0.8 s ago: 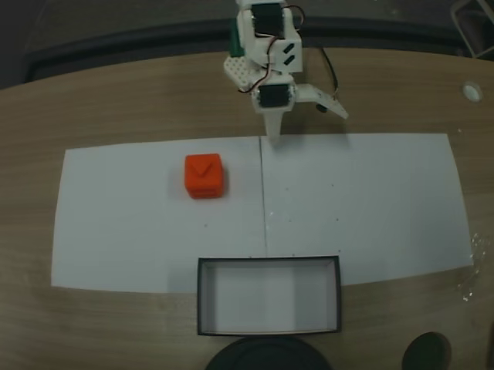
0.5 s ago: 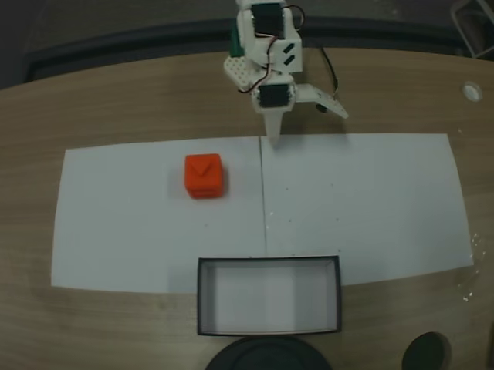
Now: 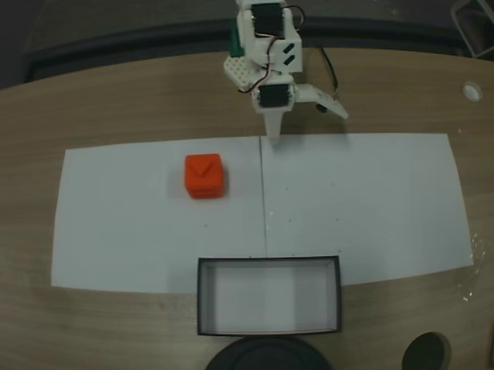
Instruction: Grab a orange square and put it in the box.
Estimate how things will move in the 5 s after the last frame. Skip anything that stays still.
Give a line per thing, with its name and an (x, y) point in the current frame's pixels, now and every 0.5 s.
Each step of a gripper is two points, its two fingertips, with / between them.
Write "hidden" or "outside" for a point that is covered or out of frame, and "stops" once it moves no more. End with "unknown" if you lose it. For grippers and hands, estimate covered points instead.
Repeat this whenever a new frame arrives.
orange cube: (204, 176) (204, 176) (204, 176) (230, 178) (273, 182) (316, 187) (304, 238) (293, 290) (294, 286) stops
gripper: (276, 159)/(276, 159) (279, 159)/(279, 159) (220, 147)/(228, 148) (197, 167)/(219, 140) (197, 195)/(210, 171) (327, 214)/(318, 199) (346, 304)/(337, 283) (297, 314)/(293, 279) (312, 267)/(310, 257) (316, 30)/(315, 31) outside

